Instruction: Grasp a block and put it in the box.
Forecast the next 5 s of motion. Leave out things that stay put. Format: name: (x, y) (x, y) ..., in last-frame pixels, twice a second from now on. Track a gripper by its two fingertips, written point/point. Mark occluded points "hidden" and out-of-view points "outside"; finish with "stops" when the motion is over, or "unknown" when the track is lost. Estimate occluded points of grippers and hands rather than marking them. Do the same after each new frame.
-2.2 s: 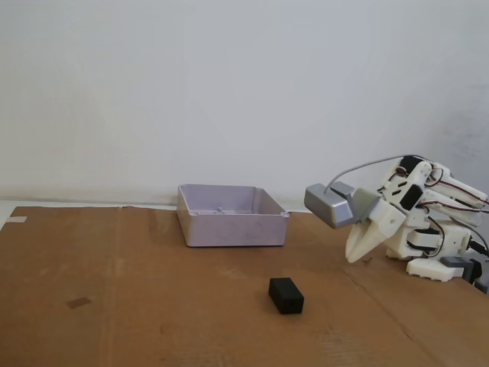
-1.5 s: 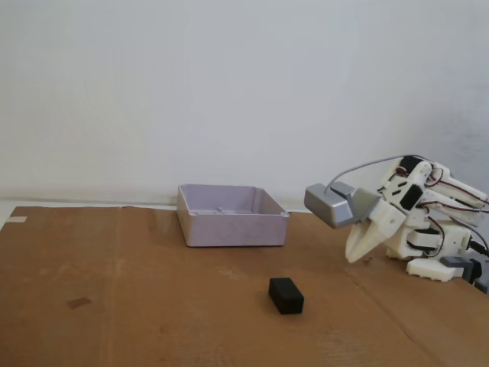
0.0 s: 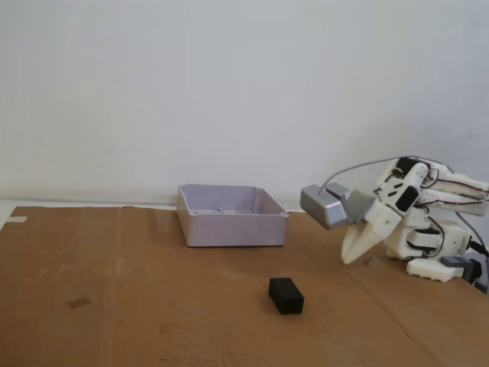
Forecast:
gripper: (339, 256)/(339, 256) (337, 226)/(337, 226) (330, 204)/(330, 204) (327, 208)/(327, 208) (326, 240)/(326, 240) (312, 244)/(312, 244) (303, 244)/(303, 244) (295, 234)/(292, 231) (295, 235)/(265, 206) (295, 247)/(264, 219) (301, 256)/(268, 228)

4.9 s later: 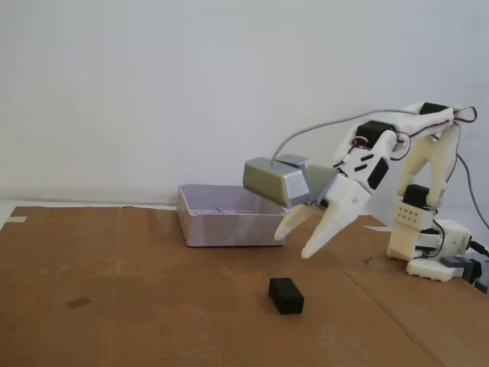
gripper: (297, 253)/(264, 225) (303, 256)/(267, 227) (312, 274)/(266, 242) (307, 285)/(259, 256) (307, 285)/(250, 250) (307, 295)/(249, 265) (297, 302)/(238, 270) (287, 296)/(228, 263) (287, 296)/(228, 263) (291, 300)/(232, 269) (299, 307)/(240, 280)

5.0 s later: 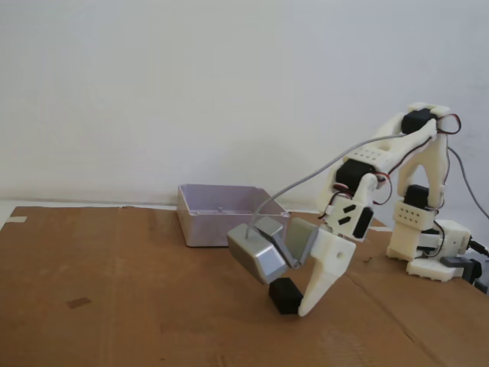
black block: (286, 296) (286, 296) (286, 296) (285, 296) (285, 297) (284, 296) (283, 294) (282, 291) (277, 281) (265, 253) (250, 208)
gripper: (299, 307)/(240, 280) (301, 308)/(241, 281) (298, 311)/(238, 285) (293, 311)/(233, 284) (292, 313)/(238, 288) (288, 313)/(247, 295) (286, 313)/(250, 296) (281, 309)/(245, 291) (278, 303)/(243, 285) (265, 267)/(232, 242) (245, 210)/(219, 179)

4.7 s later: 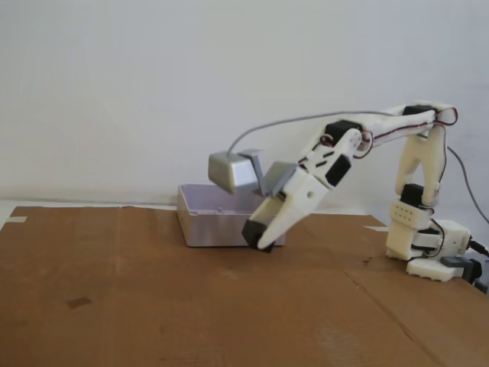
black block: (258, 236) (244, 189) (240, 176) (237, 163) (239, 159) (235, 171) (230, 185) (229, 197) (231, 205) (230, 210) (229, 215)
gripper: (256, 247)/(226, 220) (238, 194)/(215, 163) (226, 174)/(208, 145) (225, 164)/(211, 136) (228, 159)/(216, 133) (228, 177)/(213, 153) (220, 189)/(205, 165) (219, 201)/(203, 178) (221, 212)/(204, 190) stops

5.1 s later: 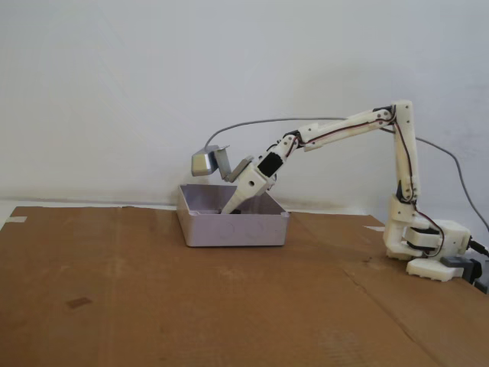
gripper: (221, 212)/(202, 188) (221, 212)/(202, 187) (222, 212)/(201, 185) (221, 211)/(201, 185) (215, 186)/(199, 159) (214, 156)/(205, 132) (219, 138)/(214, 123) (224, 131)/(224, 131) (226, 134)/(226, 134) (251, 127)/(251, 127) (281, 171)/(281, 171)

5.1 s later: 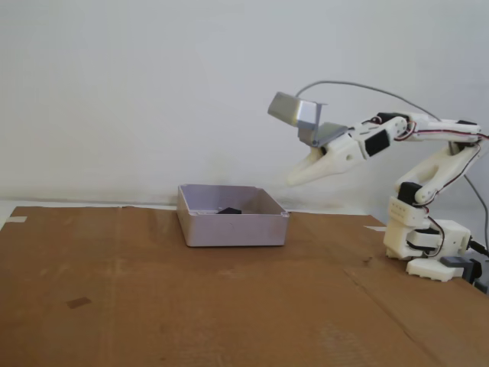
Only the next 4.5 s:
gripper: (285, 177)/(285, 177) (300, 204)/(300, 204) (307, 225)/(307, 225) (310, 232)/(310, 232) (308, 219)/(308, 219) (317, 229)/(317, 229) (336, 252)/(336, 252) (346, 259)/(346, 259) stops

